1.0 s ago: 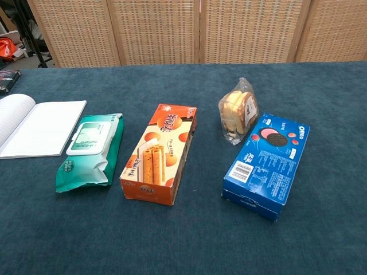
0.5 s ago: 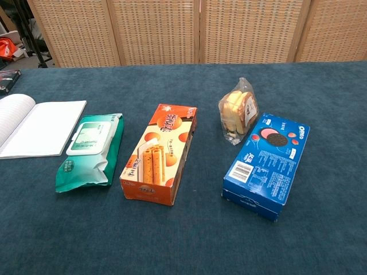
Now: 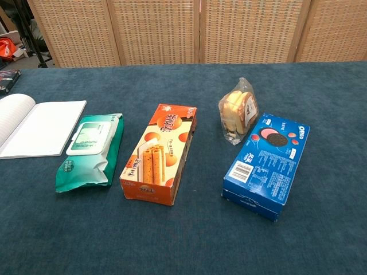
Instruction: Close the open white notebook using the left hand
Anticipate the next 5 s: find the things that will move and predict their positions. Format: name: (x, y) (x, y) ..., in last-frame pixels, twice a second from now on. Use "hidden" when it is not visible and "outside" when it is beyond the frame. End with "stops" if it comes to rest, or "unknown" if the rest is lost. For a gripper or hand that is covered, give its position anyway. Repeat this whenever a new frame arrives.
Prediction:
white notebook with yellow cover: (24, 127) (24, 127) (24, 127) (24, 127) (24, 127) (24, 127) (24, 127) (26, 125) (32, 117) (36, 110) (45, 111)

